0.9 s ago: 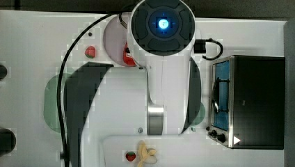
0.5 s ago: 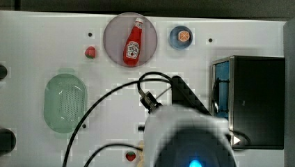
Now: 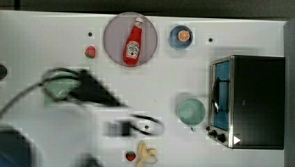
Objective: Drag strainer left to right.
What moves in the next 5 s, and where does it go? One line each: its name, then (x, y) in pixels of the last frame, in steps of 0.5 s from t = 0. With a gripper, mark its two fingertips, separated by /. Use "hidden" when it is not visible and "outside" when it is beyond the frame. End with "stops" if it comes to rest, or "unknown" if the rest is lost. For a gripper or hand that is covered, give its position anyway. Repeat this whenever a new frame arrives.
green oval strainer: (65, 103) (65, 103) (65, 103) (65, 103) (65, 103) (69, 103) (82, 104) (102, 104) (124, 104) (141, 103) (148, 103)
gripper: (119, 124)/(92, 99) (63, 129)/(47, 111) (45, 126)/(40, 104) (64, 123)/(62, 103) (78, 114)/(77, 95) (84, 111)/(83, 93) (97, 114)/(98, 95) (114, 109)/(115, 91) (135, 112)/(136, 93) (152, 110)/(153, 91) (159, 109)/(158, 91)

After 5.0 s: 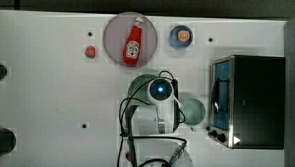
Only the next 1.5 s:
green oval strainer: (148, 103) (152, 103) (154, 102) (154, 102)
gripper: (159, 109)/(159, 90) (165, 107)/(164, 89) (164, 107)/(159, 85) (165, 121)/(148, 92)

